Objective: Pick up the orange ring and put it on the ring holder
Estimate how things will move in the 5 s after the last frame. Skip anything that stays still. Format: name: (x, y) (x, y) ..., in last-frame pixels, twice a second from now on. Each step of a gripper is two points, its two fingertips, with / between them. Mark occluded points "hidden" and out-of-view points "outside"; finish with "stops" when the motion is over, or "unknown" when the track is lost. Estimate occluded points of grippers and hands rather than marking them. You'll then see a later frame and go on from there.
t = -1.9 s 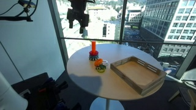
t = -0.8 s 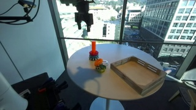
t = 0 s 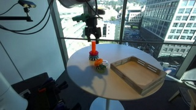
orange ring: (98, 62) (98, 62) (98, 62) (98, 62) (98, 62) (98, 62) (98, 62) (99, 63) (100, 59) (101, 54) (100, 48)
gripper: (97, 44)/(90, 42) (98, 48)/(91, 46) (98, 51)/(91, 48) (100, 57)/(93, 53) (102, 61)/(95, 58) (103, 64)/(97, 60) (104, 64)/(99, 61) (103, 64)/(101, 63) (104, 62)/(103, 61) (104, 56)/(104, 56) (102, 50)/(101, 49)

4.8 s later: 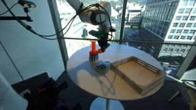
orange ring: (101, 51) (99, 45) (98, 39) (97, 39) (95, 40) (93, 40) (93, 39) (93, 40) (93, 40) stops
gripper: (103, 52)/(102, 52) (101, 46)/(101, 46) (101, 40)/(100, 40) (98, 39)/(97, 39) (96, 40)/(96, 40) (96, 42)/(95, 42) (96, 41)/(95, 41) (95, 41)/(95, 41) (95, 42)/(95, 42) (96, 43)/(95, 42) (98, 44)/(93, 41)

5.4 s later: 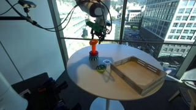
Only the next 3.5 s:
orange ring: (94, 42) (93, 46) (93, 51) stops
gripper: (99, 44)/(93, 39) (100, 43)/(93, 39) (101, 43)/(94, 39) (104, 44)/(97, 40) (99, 42)/(91, 39) (92, 37)/(85, 35) (88, 30)/(80, 28) (83, 24)/(76, 23)

